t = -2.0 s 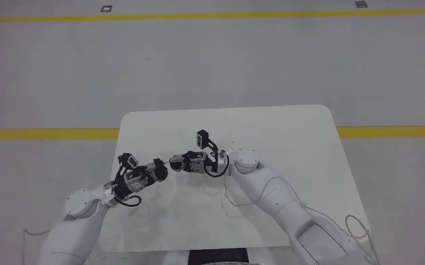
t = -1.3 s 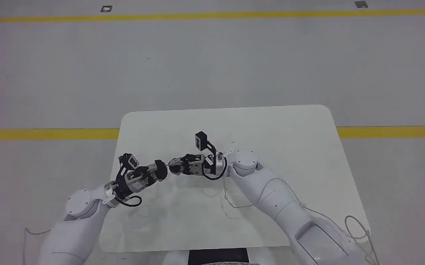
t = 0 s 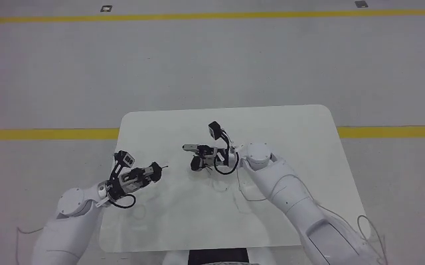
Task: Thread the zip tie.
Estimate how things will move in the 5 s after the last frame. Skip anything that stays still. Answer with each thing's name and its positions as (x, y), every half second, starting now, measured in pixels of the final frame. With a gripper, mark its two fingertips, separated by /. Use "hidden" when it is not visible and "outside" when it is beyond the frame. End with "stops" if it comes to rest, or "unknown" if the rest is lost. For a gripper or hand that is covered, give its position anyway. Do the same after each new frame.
black zip tie: (155, 172) (143, 167) (136, 162) stops
robot's left gripper: (161, 168)/(161, 168) (147, 163)/(147, 163) (141, 157)/(140, 157) stops
robot's right gripper: (183, 145)/(191, 165) (177, 153)/(198, 161) (178, 160)/(205, 158) (179, 165)/(208, 158) (188, 166)/(202, 161) (196, 163)/(202, 160) (195, 168)/(202, 163) (198, 165)/(205, 160) (201, 166)/(206, 162) (199, 164)/(204, 160) (204, 164)/(208, 161)

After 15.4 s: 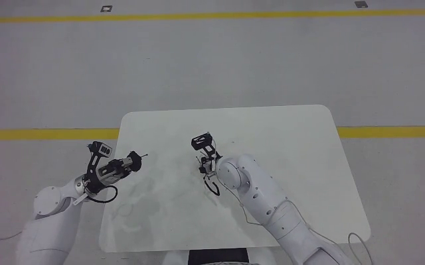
black zip tie: (135, 161) (135, 161) (135, 161) (135, 161) (135, 161) (137, 162) (145, 164) hidden hidden hidden hidden
black zip tie: (201, 166) (201, 166) (201, 166) (202, 165) (196, 157) (182, 157) (159, 154) (151, 154) (144, 155) (138, 156) (141, 159)
robot's left gripper: (141, 157)/(140, 157) (141, 157)/(140, 157) (141, 157)/(140, 157) (141, 157)/(140, 157) (141, 157)/(140, 157) (141, 157)/(141, 157) (152, 162)/(152, 162) (154, 162)/(154, 162) (154, 162)/(154, 162) (154, 162)/(154, 162) (156, 168)/(155, 168)
robot's right gripper: (201, 165)/(201, 164) (196, 167)/(202, 164) (197, 167)/(204, 163) (200, 164)/(200, 164) (188, 155)/(188, 155) (180, 156)/(180, 156) (149, 155)/(150, 155) (148, 154)/(148, 153) (136, 149)/(136, 148) (130, 156)/(130, 156) (134, 160)/(134, 159)

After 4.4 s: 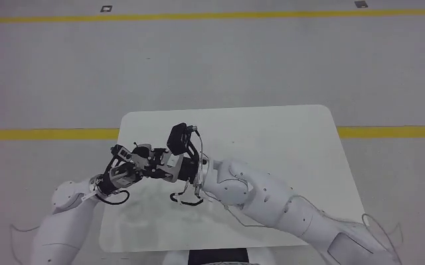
black zip tie: (137, 156) (140, 159) (143, 161) (146, 163) (148, 164) (151, 166) (154, 167) (157, 167) stops
robot's left gripper: (154, 162)/(154, 162) (156, 167)/(155, 167) (153, 172)/(152, 172) (156, 176)/(156, 176) (150, 176)/(150, 176) (151, 177)/(151, 177) (150, 175)/(150, 175) (153, 179)/(153, 179) stops
robot's right gripper: (130, 156)/(130, 156) (134, 159)/(134, 158) (133, 165)/(134, 165) (135, 165)/(135, 164) (144, 166)/(144, 165) (147, 165)/(147, 165) (148, 168)/(148, 167) (150, 168)/(150, 168) (152, 166)/(152, 165) (153, 169)/(153, 169) (152, 170)/(152, 169)

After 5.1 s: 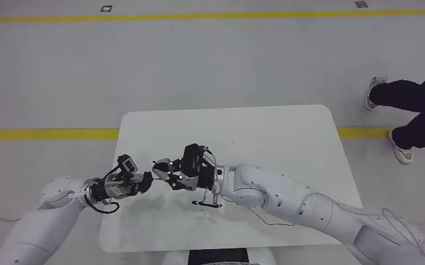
black zip tie: (158, 170) (157, 170) (158, 170) (160, 171) (162, 172) (164, 170) (162, 170) (159, 173) (160, 171) (158, 175) (163, 181)
robot's right gripper: (152, 170)/(152, 170) (151, 170)/(151, 170) (152, 171)/(153, 170) (155, 170)/(156, 170) (155, 174)/(155, 174) (155, 172)/(155, 171) (154, 172)/(154, 172) (154, 173)/(154, 172) (153, 172)/(153, 171) (151, 174)/(151, 173) (149, 190)/(159, 158)

